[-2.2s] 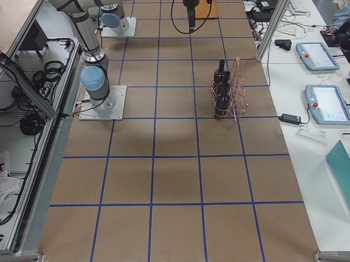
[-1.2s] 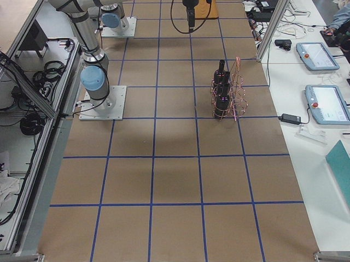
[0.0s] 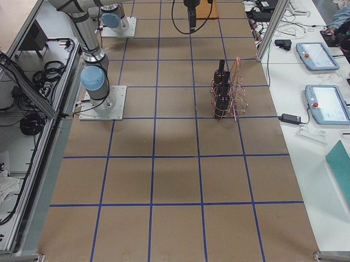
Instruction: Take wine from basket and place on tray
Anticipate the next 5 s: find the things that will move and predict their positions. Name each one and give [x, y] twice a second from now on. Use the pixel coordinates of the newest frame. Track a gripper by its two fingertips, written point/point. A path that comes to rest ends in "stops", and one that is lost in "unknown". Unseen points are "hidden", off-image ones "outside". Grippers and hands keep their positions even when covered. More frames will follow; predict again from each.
dark wine bottle: [223, 91] [223, 91] [223, 91] [223, 91] [223, 91] [223, 85] [220, 78] [208, 71] [195, 64] [181, 56] [178, 51]
robot's right gripper: [193, 23]/[194, 33] [207, 38]/[210, 50] [221, 60]/[225, 72] [225, 68]/[230, 79] [225, 74]/[228, 80] [225, 74]/[227, 78] [221, 61]/[223, 66] [209, 45]/[211, 49] [195, 44]/[196, 48] [182, 38]/[182, 41] [178, 32]/[178, 35]

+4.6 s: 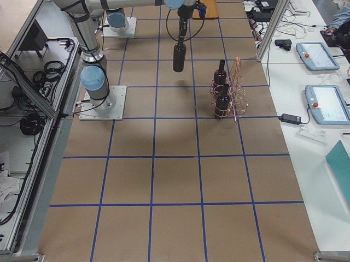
dark wine bottle: [179, 55] [178, 50] [176, 44] [176, 39] [176, 34] stops
robot's right gripper: [181, 37]/[181, 40] [178, 31]/[178, 34] [175, 26]/[175, 29] [175, 21]/[175, 24] [175, 18]/[175, 21] [175, 18]/[174, 21] [174, 18]/[174, 21] [174, 18]/[174, 21] [174, 15]/[174, 21] [177, 11]/[176, 19] [186, 13]/[186, 22]

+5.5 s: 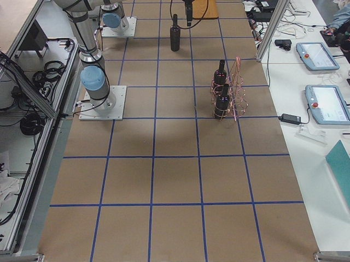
dark wine bottle: [175, 35] [175, 35] [175, 35] [175, 35] [175, 35] [178, 31] [183, 26] [189, 18] [199, 5] [202, 1] [202, 1]
robot's left gripper: outside [182, 1]/[181, 8] [177, 10]/[175, 17] [178, 15]/[177, 22] [178, 17]/[177, 23] [176, 19]/[176, 22] [184, 8]/[184, 11] outside outside outside outside

